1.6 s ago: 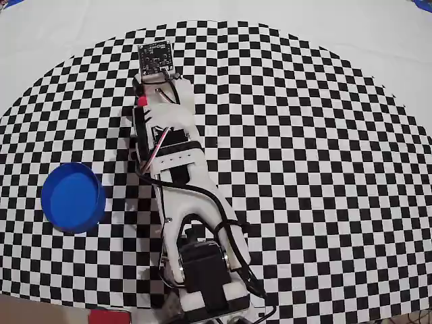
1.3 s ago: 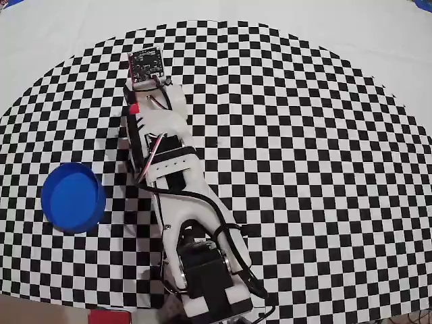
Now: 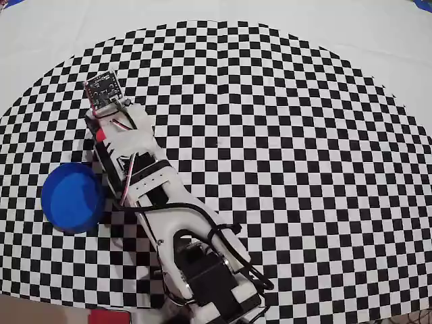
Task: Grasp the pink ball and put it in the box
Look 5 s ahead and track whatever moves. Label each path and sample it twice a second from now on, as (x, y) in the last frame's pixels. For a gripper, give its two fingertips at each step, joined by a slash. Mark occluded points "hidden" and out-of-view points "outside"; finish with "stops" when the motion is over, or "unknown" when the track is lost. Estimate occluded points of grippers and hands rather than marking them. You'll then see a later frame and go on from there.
gripper: (102, 81)/(90, 89) (92, 93)/(80, 101) (83, 105)/(71, 113) (73, 113)/(62, 122) (71, 122)/(60, 132) (66, 131)/(56, 141) (59, 143)/(50, 153) (57, 150)/(48, 160) (56, 156)/(48, 167) (57, 163)/(49, 174) (56, 165)/(48, 176)

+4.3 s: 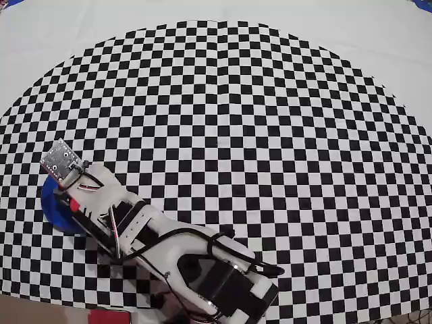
gripper: (57, 160)/(48, 171) (55, 165)/(47, 176) (55, 165)/(47, 176) (55, 165)/(47, 176) (55, 165)/(47, 176) (54, 165)/(41, 183) (52, 157)/(34, 181) (66, 102)/(59, 105) (174, 82)/(174, 82) (200, 113)/(200, 113) (201, 131)/(201, 131)

